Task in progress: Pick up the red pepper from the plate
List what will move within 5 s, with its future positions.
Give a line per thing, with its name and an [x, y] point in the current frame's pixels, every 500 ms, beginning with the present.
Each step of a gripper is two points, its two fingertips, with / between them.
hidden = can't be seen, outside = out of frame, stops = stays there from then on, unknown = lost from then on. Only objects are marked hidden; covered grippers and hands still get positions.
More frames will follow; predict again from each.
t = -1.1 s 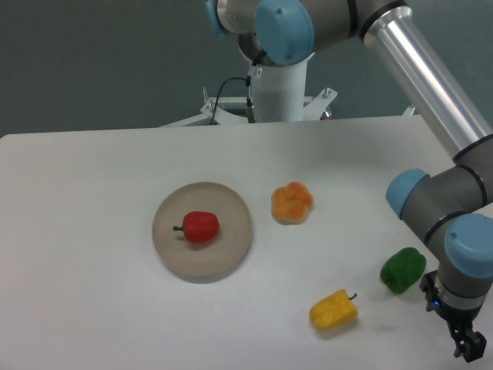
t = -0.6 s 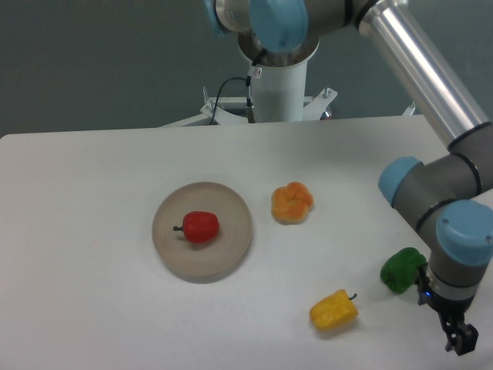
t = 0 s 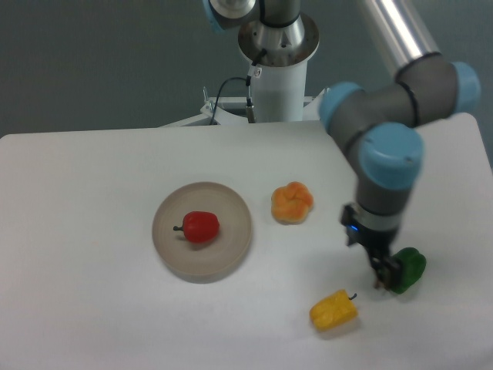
red pepper: [200, 227] [200, 227] [200, 227] [200, 227] [200, 227] [200, 227] [200, 227] [200, 227] [202, 229] [229, 238] [299, 253]
robot gripper: [392, 284]/[380, 274] [290, 234]/[281, 217] [243, 225]/[233, 206] [213, 229]/[203, 210] [206, 237]/[199, 217] [206, 239]/[198, 219] [205, 242]/[198, 221] [204, 243]/[197, 223] [205, 243]/[200, 227] [232, 252]/[226, 236] [307, 269]/[296, 252]

